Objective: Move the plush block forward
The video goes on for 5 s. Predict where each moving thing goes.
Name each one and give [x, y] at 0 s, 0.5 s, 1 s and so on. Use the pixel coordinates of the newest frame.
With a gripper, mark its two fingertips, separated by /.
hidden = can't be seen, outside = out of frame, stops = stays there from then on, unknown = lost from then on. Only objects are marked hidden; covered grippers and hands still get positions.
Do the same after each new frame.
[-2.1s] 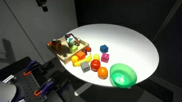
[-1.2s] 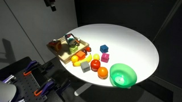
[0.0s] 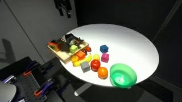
white patterned plush block with teal triangle: [73, 42] [73, 42] [73, 42] [73, 42] [73, 42] [73, 42] [74, 41] [74, 41] [75, 40] [76, 37] [77, 35]
gripper: [69, 18]/[63, 16] [69, 19]/[62, 17] [69, 24]/[62, 22] [70, 31]/[64, 29] [73, 36]/[67, 34] [73, 38]/[68, 36] [74, 39]/[69, 37] [75, 39]/[72, 38] [74, 38]/[74, 37] [75, 32]/[74, 32] [77, 31]/[76, 31]

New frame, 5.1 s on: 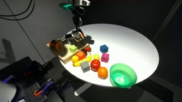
white patterned plush block with teal triangle: [78, 35] [82, 41] [87, 46] [91, 50] [94, 49] stops
gripper: [77, 31]/[77, 31] [84, 36]/[84, 36] [88, 42]/[88, 41] [89, 45]/[86, 41] [90, 42]/[85, 37] [91, 41]/[87, 36] [93, 42]/[89, 37] [96, 43]/[91, 38] [96, 46]/[91, 41] [96, 47]/[92, 44] [95, 46]/[93, 44]

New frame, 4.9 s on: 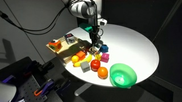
white patterned plush block with teal triangle: [95, 48] [93, 46] [90, 37] [81, 36] [73, 35] [70, 37] [66, 39] [65, 45] [64, 47] stops
gripper: [95, 46]/[93, 44] [93, 44]/[92, 43] [89, 35]/[89, 34] [80, 30]/[79, 29] [73, 32]/[72, 32] [69, 35]/[69, 35] [64, 37]/[64, 36] [63, 37]/[60, 36] [66, 33]/[60, 32] [64, 32]/[59, 30] [61, 28]/[56, 27]

